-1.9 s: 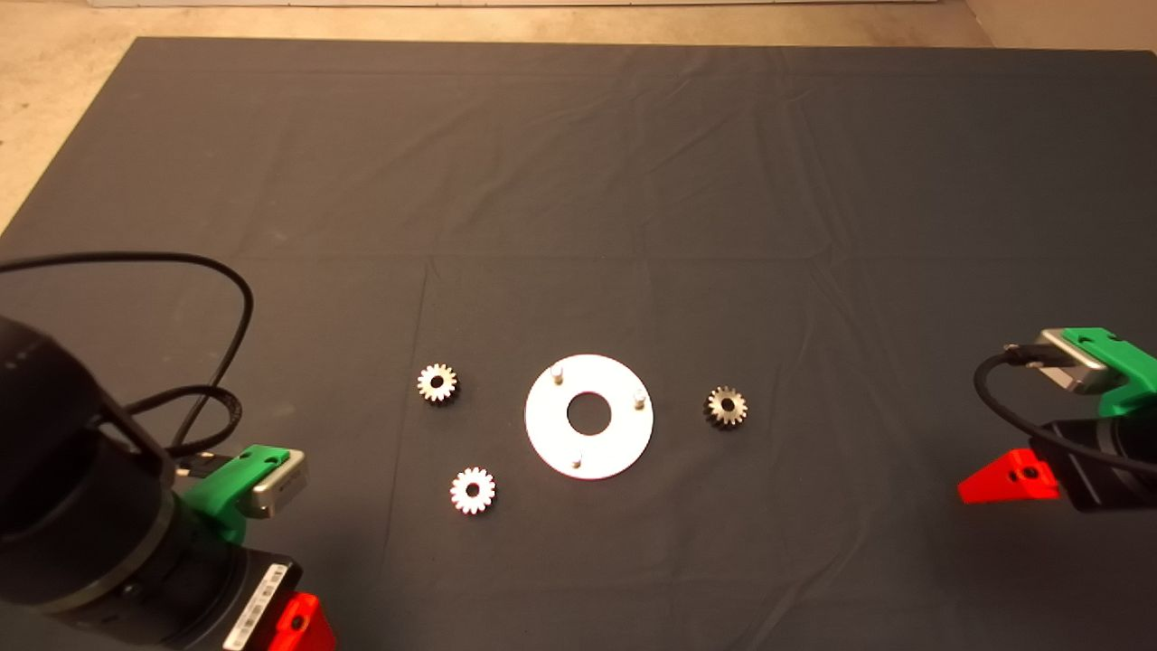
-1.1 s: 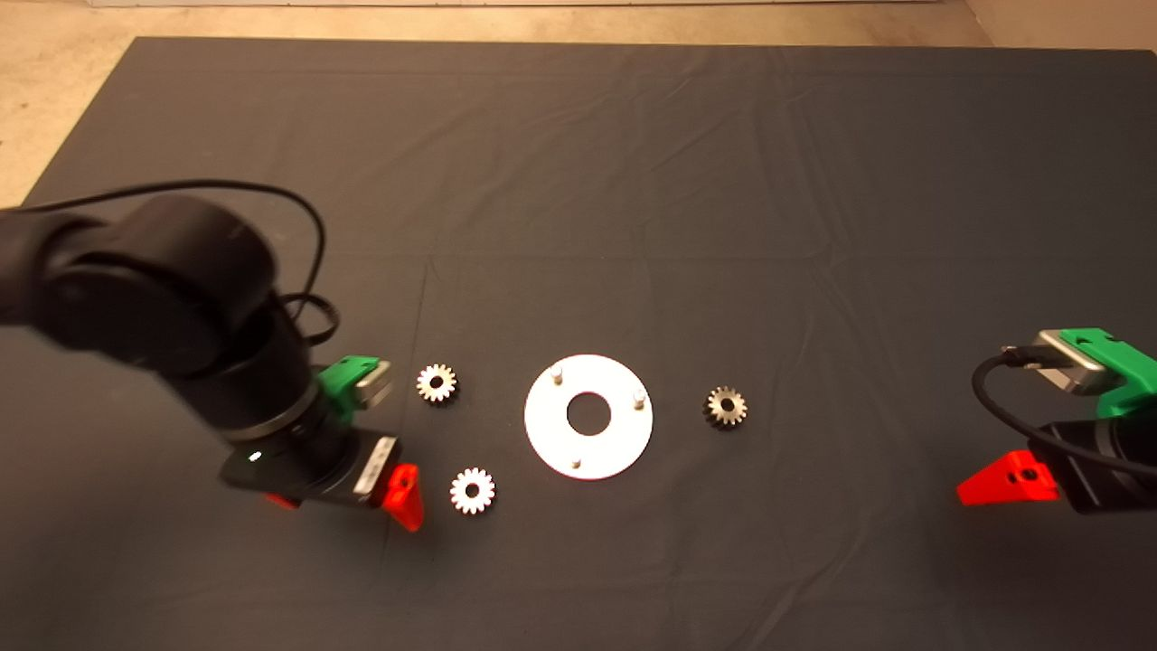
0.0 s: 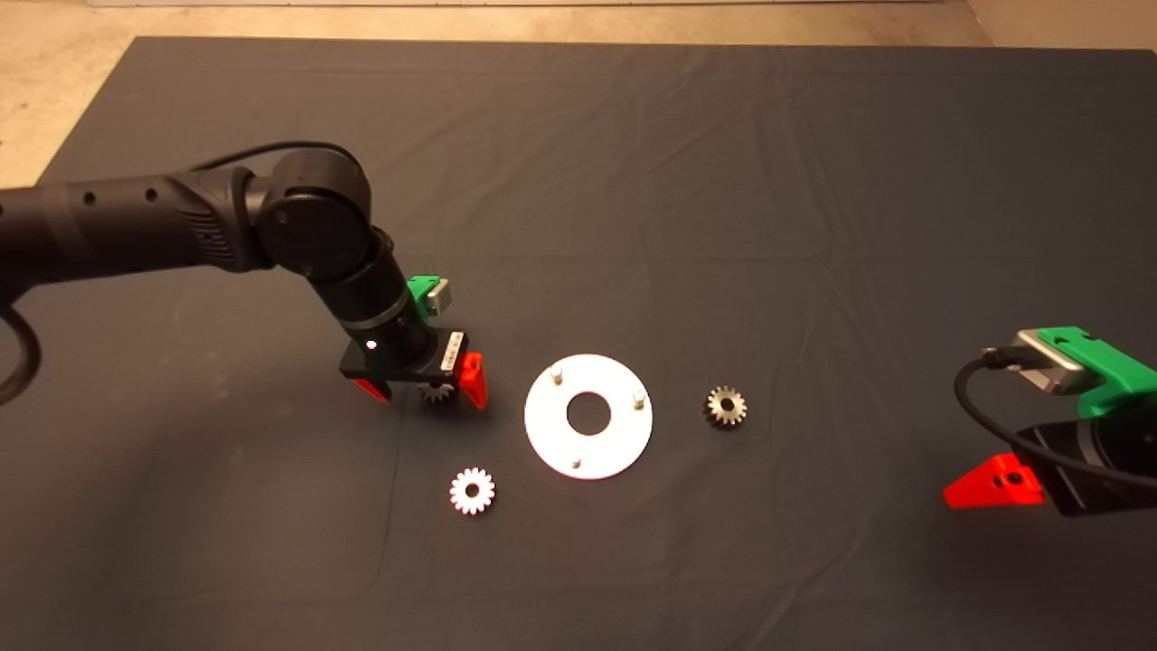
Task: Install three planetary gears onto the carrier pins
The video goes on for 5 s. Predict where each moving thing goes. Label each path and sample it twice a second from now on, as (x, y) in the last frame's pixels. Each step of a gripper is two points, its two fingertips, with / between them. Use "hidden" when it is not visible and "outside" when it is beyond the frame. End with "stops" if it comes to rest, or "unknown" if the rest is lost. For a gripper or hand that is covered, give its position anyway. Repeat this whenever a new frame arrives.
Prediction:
robot's left gripper: (388, 406)/(470, 405) (416, 411)/(493, 409) (410, 398)/(486, 396) (406, 397)/(476, 398) (414, 398)/(475, 400) (426, 389)/(483, 393) (426, 389)/(481, 393) (436, 389)/(483, 393) (436, 389)/(478, 393) stops

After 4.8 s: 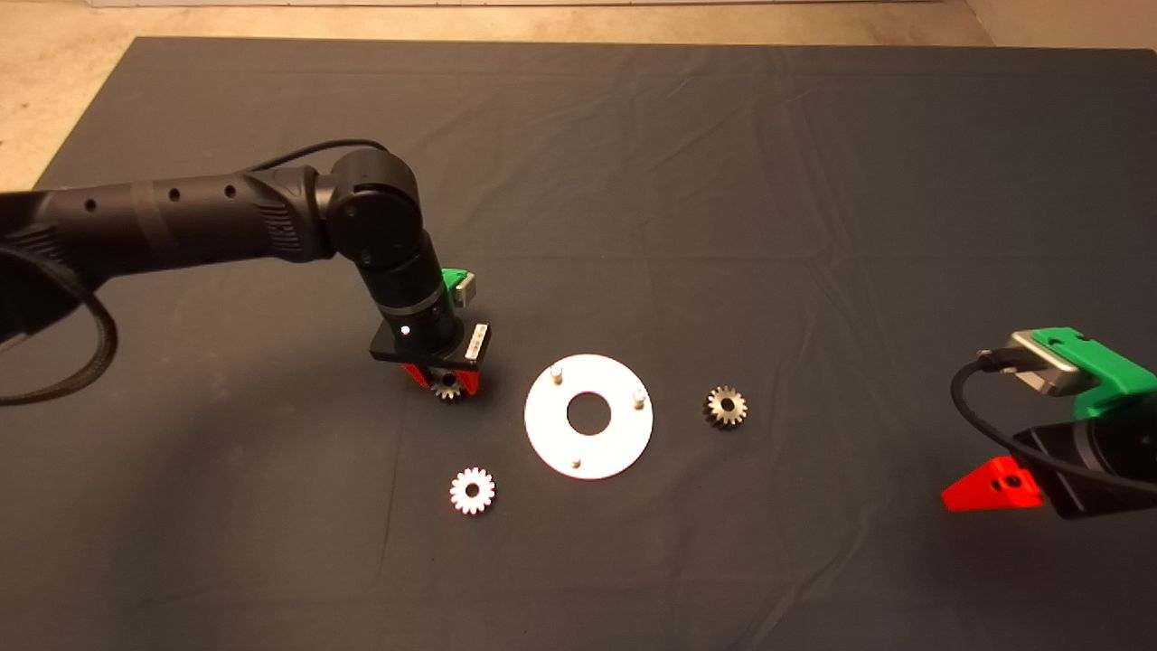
silver planetary gear: (448, 382) (448, 382) (448, 382) (448, 382) (448, 382) (468, 359) (489, 352) (515, 370) (536, 372) (554, 372) (551, 365)
robot's left gripper: (435, 387)/(469, 389) (438, 387)/(472, 389) (438, 387)/(471, 389) (439, 386)/(468, 388) (440, 386)/(467, 388) (450, 370)/(477, 373) (468, 358)/(496, 361) (511, 375)/(539, 381) (533, 378)/(561, 385) (544, 369)/(572, 375) (545, 362)/(573, 368)

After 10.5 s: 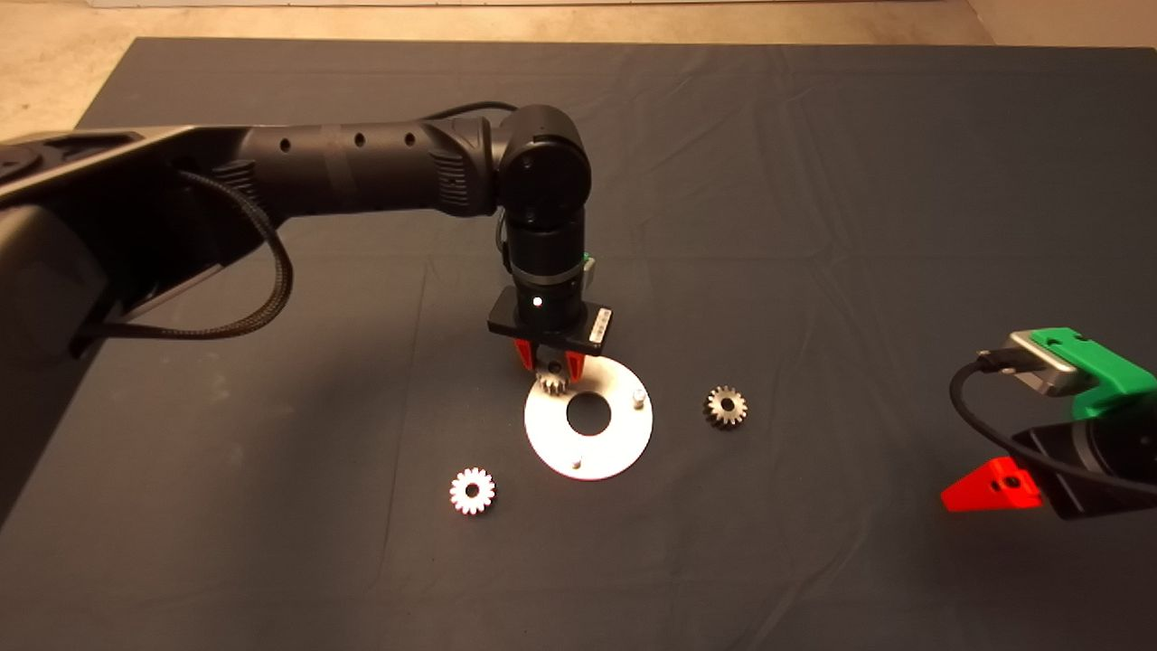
robot's left gripper: (542, 373)/(573, 379) (534, 371)/(576, 379) (475, 367)/(531, 374) (413, 411)/(485, 407) (424, 442)/(497, 433) (426, 474)/(498, 463) (433, 489)/(503, 477) (438, 503)/(507, 492) (442, 514)/(510, 504) (441, 514)/(509, 506) (457, 511)/(524, 506)

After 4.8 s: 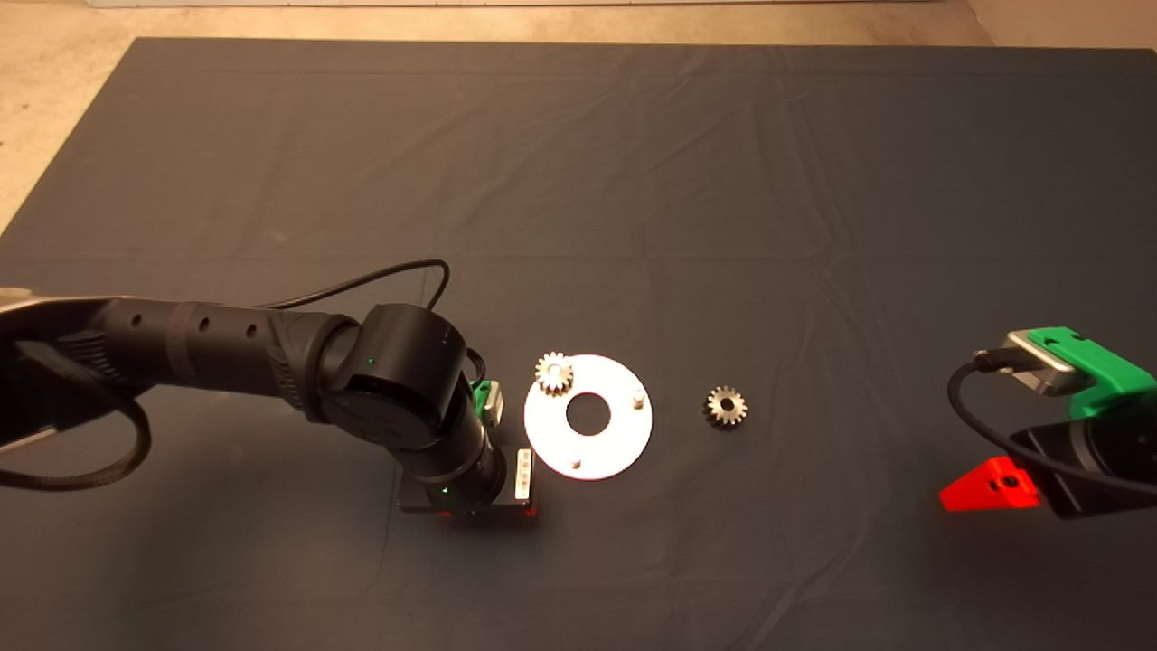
robot's left gripper: (456, 516)/(524, 510) (458, 507)/(525, 503) (459, 501)/(519, 498) (459, 496)/(517, 493) (459, 496)/(517, 493) (456, 496)/(514, 492) (457, 495)/(505, 492) (460, 495)/(499, 492) stops

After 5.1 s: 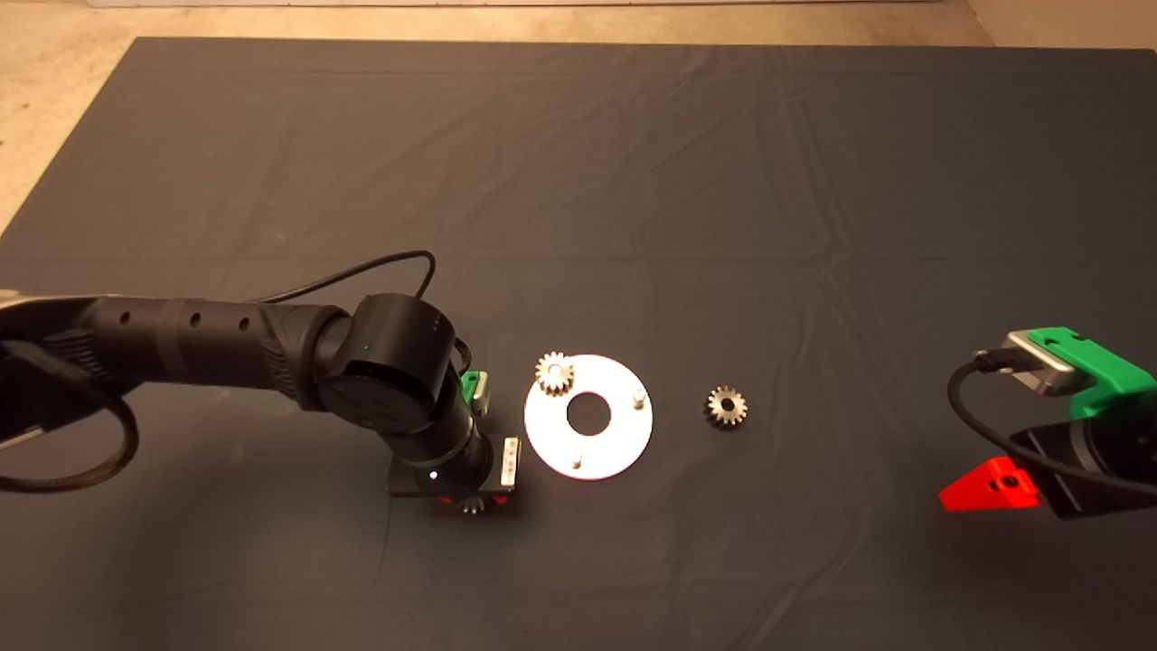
silver planetary gear: (472, 490) (472, 490) (472, 490) (472, 490) (472, 490) (472, 490) (466, 482) (475, 485) (503, 500) (530, 501) (555, 488)
robot's left gripper: (458, 501)/(498, 499) (459, 502)/(497, 499) (460, 506)/(495, 503) (460, 504)/(494, 501) (461, 502)/(494, 498) (462, 501)/(493, 497) (464, 503)/(491, 499) (457, 496)/(485, 493) (473, 512)/(502, 513) (521, 517)/(550, 523) (552, 496)/(579, 504)

